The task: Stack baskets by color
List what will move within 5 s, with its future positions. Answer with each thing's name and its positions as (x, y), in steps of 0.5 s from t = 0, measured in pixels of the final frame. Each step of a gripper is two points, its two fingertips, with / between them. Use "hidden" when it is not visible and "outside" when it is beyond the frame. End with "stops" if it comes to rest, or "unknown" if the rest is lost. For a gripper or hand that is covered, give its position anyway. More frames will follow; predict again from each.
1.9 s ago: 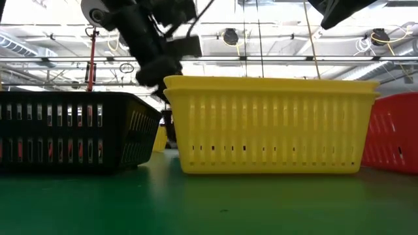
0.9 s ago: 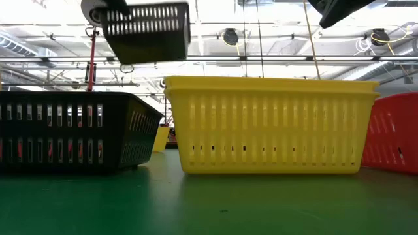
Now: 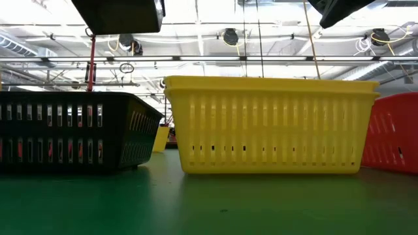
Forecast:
black plastic basket: (116, 5) (110, 3) (104, 2) (97, 1) (86, 7) (72, 24) (67, 45) (68, 66) (68, 90) (67, 123) (67, 123)
robot's left gripper: outside outside outside outside outside outside (4, 32)/(1, 31) (12, 59)/(9, 59) (16, 60)/(2, 59) (19, 48)/outside outside

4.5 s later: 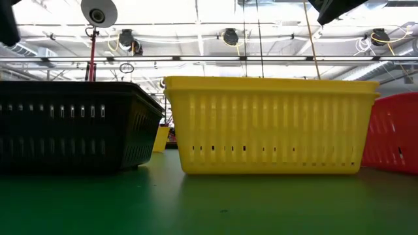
robot's left gripper: (19, 48)/outside outside (121, 9)/(116, 3) (116, 10)/(110, 3) (116, 9)/(111, 2) (116, 9)/(111, 2) (117, 9)/(111, 2) (117, 9)/(111, 2) (117, 9)/(111, 2) (121, 2)/outside (121, 2)/outside
robot's right gripper: (313, 38)/(313, 38) (313, 38)/(313, 38) (299, 59)/(299, 59) (283, 75)/(278, 74) (286, 90)/(279, 89) (294, 112)/(286, 111) (297, 127)/(285, 126) (301, 144)/(291, 143) (302, 146)/(294, 144) (298, 134)/(290, 132) (298, 139)/(295, 138)

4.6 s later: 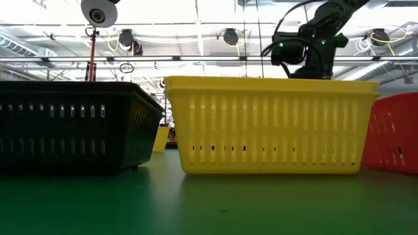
red plastic basket: hidden hidden hidden hidden hidden (338, 29) (369, 16) (379, 12) (381, 11) (391, 17) (391, 17)
robot's left gripper: (121, 2)/outside (121, 2)/outside (121, 3)/outside (121, 2)/outside (121, 2)/outside (123, 0)/outside outside outside outside (135, 0)/outside (135, 1)/outside
robot's right gripper: (301, 138)/(293, 136) (298, 139)/(296, 139) (295, 130)/(295, 130) (317, 102)/(317, 102) (329, 60)/(329, 60) (366, 32)/(366, 32) outside outside outside outside outside

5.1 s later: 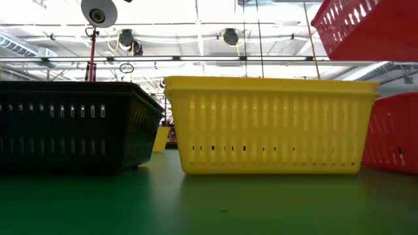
red plastic basket: (390, 17) (392, 31) (395, 45) (396, 57) (397, 67) (396, 73) (400, 86) (401, 100) (400, 109) (398, 119) (397, 123)
robot's left gripper: (135, 1)/outside (136, 1)/outside (138, 3)/outside (138, 3)/outside (139, 4)/outside (139, 4)/outside (139, 4)/outside (142, 6)/(138, 0) stops

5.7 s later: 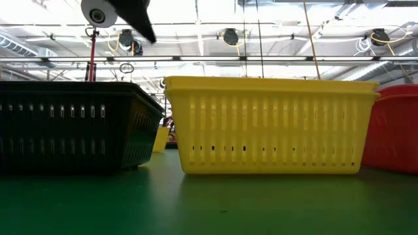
yellow plastic basket: (136, 139) (136, 139) (136, 139) (136, 139) (136, 139) (136, 139) (138, 137) (141, 133) (150, 112) (169, 66) (189, 19)
robot's left gripper: (155, 44)/(154, 41) (135, 91)/(138, 93) (125, 115)/(129, 116) (119, 120)/(123, 122) (115, 129)/(118, 131) (115, 129)/(118, 131) (118, 129)/(119, 130) (119, 130)/(119, 130) (138, 100)/(138, 100) (158, 31)/(158, 31) outside

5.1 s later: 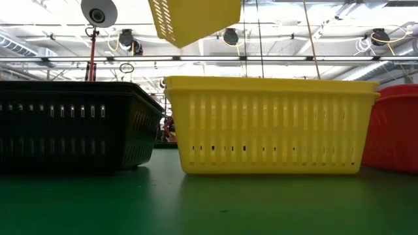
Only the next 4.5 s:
yellow plastic basket: (193, 10) (209, 3) (227, 2) (245, 8) (257, 25) (261, 37) (257, 45) (243, 51) (239, 74) (240, 108)
nested pair of yellow baskets: (271, 125) (271, 125) (271, 125) (271, 125) (271, 125) (271, 125) (271, 125) (271, 125) (250, 127) (241, 128)
robot's left gripper: outside outside outside outside outside (218, 7)/(218, 6) (213, 17)/(213, 16) (195, 27)/(195, 27) (198, 52)/(198, 52) (203, 64)/(206, 65)

